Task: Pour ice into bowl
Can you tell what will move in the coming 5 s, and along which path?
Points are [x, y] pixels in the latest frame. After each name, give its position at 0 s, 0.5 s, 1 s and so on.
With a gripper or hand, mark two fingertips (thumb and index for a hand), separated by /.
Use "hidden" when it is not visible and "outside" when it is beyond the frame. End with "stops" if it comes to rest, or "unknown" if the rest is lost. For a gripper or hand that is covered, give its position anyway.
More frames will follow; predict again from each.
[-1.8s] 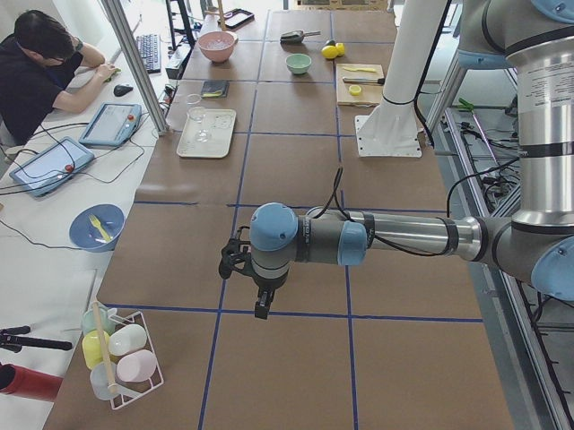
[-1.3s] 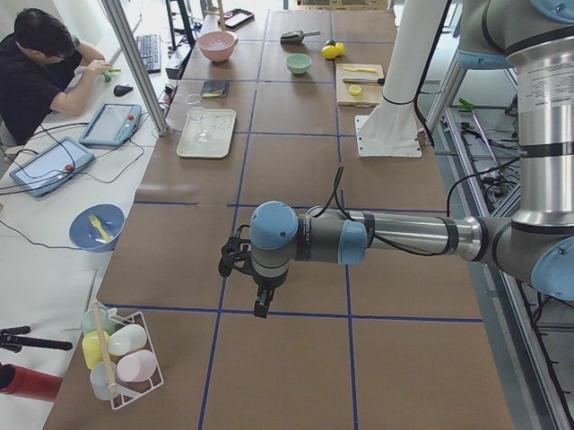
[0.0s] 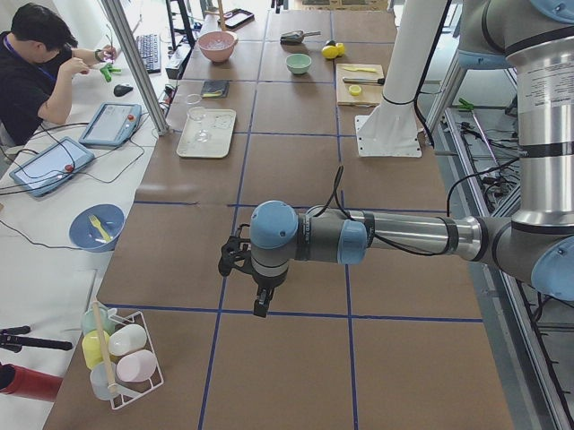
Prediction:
green bowl: [299, 64] [299, 64] [299, 64] [299, 64] [298, 63] [297, 63] [293, 74] [287, 92] [283, 129] [280, 157] [281, 158]
hand on the left: [86, 72]/[90, 69] [77, 67]/[76, 63] [74, 64]/[71, 60] stops
robot's right gripper: [279, 13]/[274, 8] [284, 37]/[278, 32] [294, 50]/[287, 45] [296, 57]/[289, 52] [294, 59]/[291, 57] [292, 58]/[292, 58] [285, 70]/[285, 70] [283, 99]/[283, 99] [277, 137]/[277, 137] [281, 147]/[281, 146] [275, 145]/[275, 139]

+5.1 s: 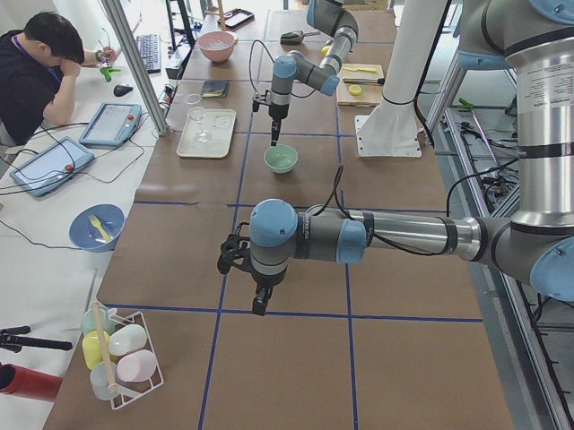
robot's left gripper: [261, 308]/[271, 275] [252, 299]/[264, 268] [228, 284]/[247, 256] [208, 258]/[234, 236] [225, 234]/[243, 211] [254, 233]/[264, 209] [273, 245]/[277, 221] [277, 254]/[280, 231] [273, 258]/[275, 235] [271, 258]/[273, 236] [271, 262]/[273, 240]
robot's right gripper: [273, 143]/[273, 137] [250, 109]/[250, 99] [242, 59]/[238, 51] [252, 20]/[245, 13] [266, 10]/[260, 3] [275, 10]/[269, 3] stops

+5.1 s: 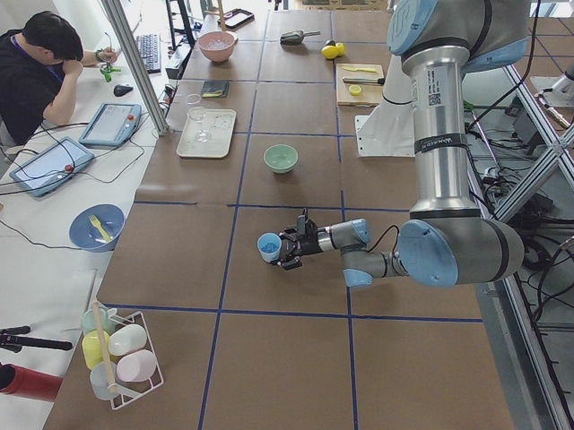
light blue cup: [270, 246] [269, 246] [268, 236] [268, 218] [268, 201] [268, 186] [267, 170] [266, 164] [265, 161] stops
robot's left gripper: [270, 262]/[273, 240] [268, 259]/[270, 242] [267, 254]/[268, 238] [265, 232]/[269, 219] [265, 194]/[272, 183] [262, 179]/[271, 174] [260, 171]/[269, 172] [257, 163]/[265, 169] [255, 154]/[261, 166] [257, 151]/[262, 165] [260, 148]/[263, 163]
robot's right gripper: [277, 9]/[271, 2] [277, 9]/[271, 2] [277, 9]/[271, 2] [277, 9]/[272, 1] [282, 7]/[279, 0] [287, 7]/outside stops

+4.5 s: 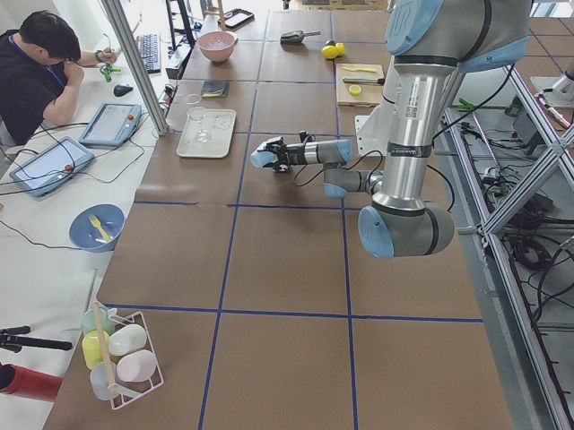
light blue cup: [264, 159] [264, 157] [265, 156] [266, 154] [267, 153] [271, 145] [275, 136] [280, 127] [279, 146] [277, 168] [272, 199]
hand on the left: [75, 65]/[72, 60] [75, 66]/[71, 60] [75, 66]/[71, 61] [74, 66]/[70, 60] [74, 64]/[67, 59] [72, 64]/[65, 58] [71, 64]/[63, 59] [69, 64]/[61, 59] [60, 60]/[54, 55] [49, 56]/[43, 52] [31, 56]/[25, 52]
hand on the right: [109, 61]/[116, 59] [109, 61]/[116, 59] [109, 61]/[116, 59] [109, 61]/[116, 59] [109, 61]/[116, 59] [109, 61]/[115, 59] [109, 61]/[115, 60] [109, 62]/[115, 60] [107, 62]/[113, 61] [97, 58]/[103, 57] [67, 43]/[69, 39]
robot's left gripper: [257, 151]/[262, 165] [260, 148]/[263, 163] [261, 147]/[264, 163] [261, 146]/[263, 162] [263, 144]/[264, 161] [264, 135]/[266, 151] [267, 134]/[273, 141] [273, 134]/[282, 131] [274, 148]/[283, 138] [274, 181]/[280, 167] [269, 221]/[273, 206]

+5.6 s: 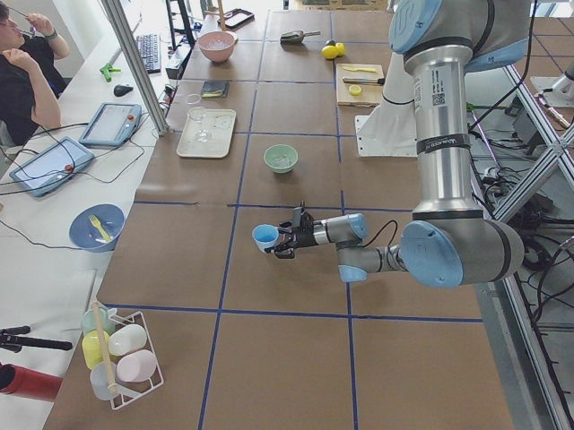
robot's left gripper: [265, 249]/[268, 234] [265, 252]/[268, 237] [266, 254]/[269, 236] [266, 255]/[270, 233] [260, 245]/[266, 224] [239, 233]/[251, 214] [210, 246]/[230, 229] [206, 291]/[223, 265] [237, 311]/[244, 278] [259, 311]/[263, 278] [258, 308]/[262, 275]
robot's right gripper: [288, 5]/outside [288, 5]/outside [288, 5]/outside [288, 5]/outside [287, 5]/outside [287, 4]/outside [285, 2]/outside [283, 2]/outside [279, 14]/[272, 9] [275, 31]/[268, 28] [277, 64]/[272, 62]

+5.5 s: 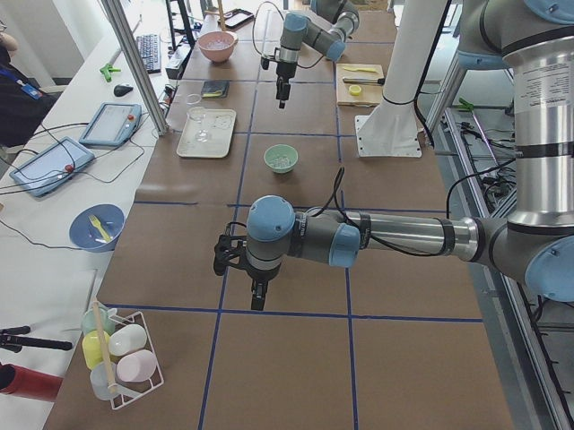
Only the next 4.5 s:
green bowl: [281, 159] [281, 159] [281, 159] [283, 160] [280, 144] [274, 118] [269, 92] [280, 69] [288, 57] [289, 60]
robot's left gripper: [257, 303]/[261, 271] [256, 301]/[261, 268] [256, 300]/[261, 268] [256, 301]/[261, 268] [257, 303]/[262, 270] [261, 306]/[265, 273] [265, 304]/[274, 273] stops
robot's right gripper: [281, 106]/[278, 98] [277, 143]/[277, 131] [281, 150]/[281, 141] [282, 149]/[282, 148] [279, 142]/[279, 142] [270, 104]/[270, 104] [264, 69]/[264, 68] [274, 52]/[274, 52] [285, 52]/[284, 52] [285, 54]/[285, 54]

